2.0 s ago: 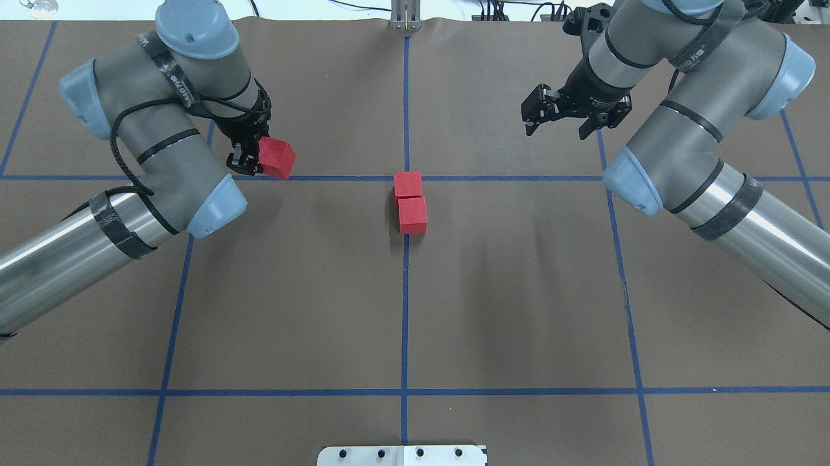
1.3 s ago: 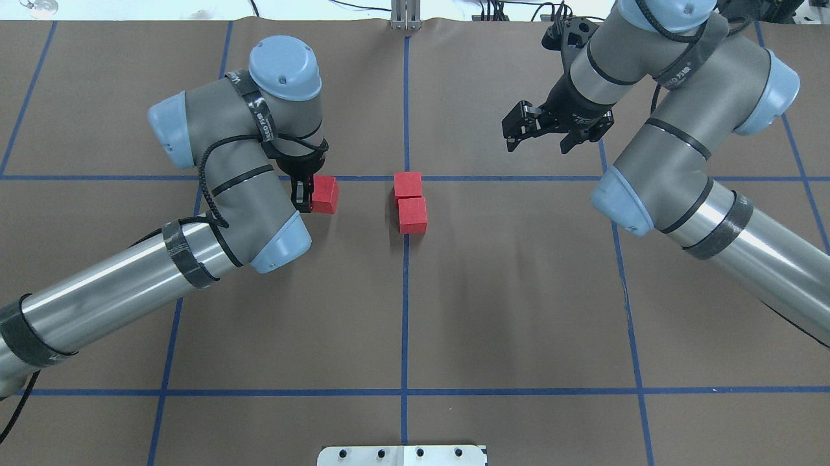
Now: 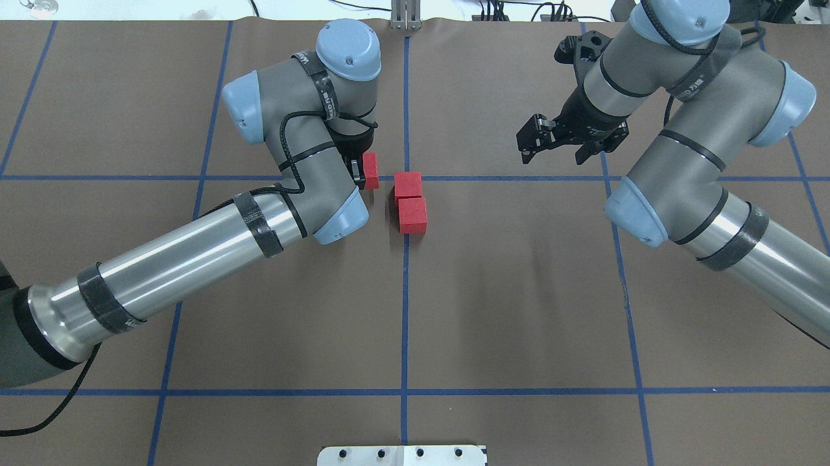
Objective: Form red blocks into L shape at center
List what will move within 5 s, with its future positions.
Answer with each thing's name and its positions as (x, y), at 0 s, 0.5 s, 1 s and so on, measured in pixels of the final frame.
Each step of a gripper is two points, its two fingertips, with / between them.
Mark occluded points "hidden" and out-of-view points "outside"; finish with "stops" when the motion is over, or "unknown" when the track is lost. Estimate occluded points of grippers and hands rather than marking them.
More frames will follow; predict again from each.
red cube: (364, 171) (374, 177) (379, 183) (380, 185) stops
robot's left gripper: (351, 186)/(347, 162) (361, 192)/(357, 168) (365, 197)/(361, 173) (367, 199)/(363, 176) (366, 199)/(363, 175) (367, 200)/(363, 176) stops

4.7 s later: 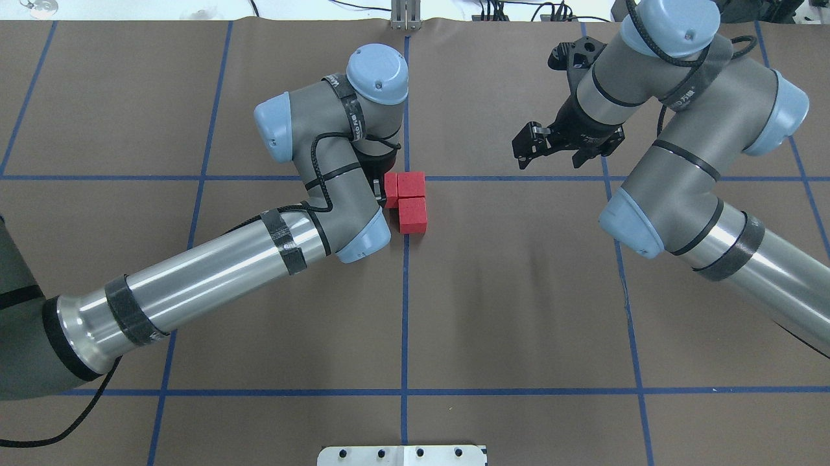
robot's left gripper: (371, 204)/(368, 180) (371, 204)/(368, 179) (375, 210)/(370, 174) (379, 204)/(375, 163) (339, 178)/(355, 137) (217, 178)/(261, 152) (42, 166)/(101, 159) outside outside outside outside
robot's right gripper: (522, 164)/(572, 163) (522, 164)/(571, 163) (524, 162)/(573, 161) (526, 158)/(576, 157) (552, 141)/(602, 139) (644, 114)/(695, 108) (781, 112)/outside outside outside outside outside

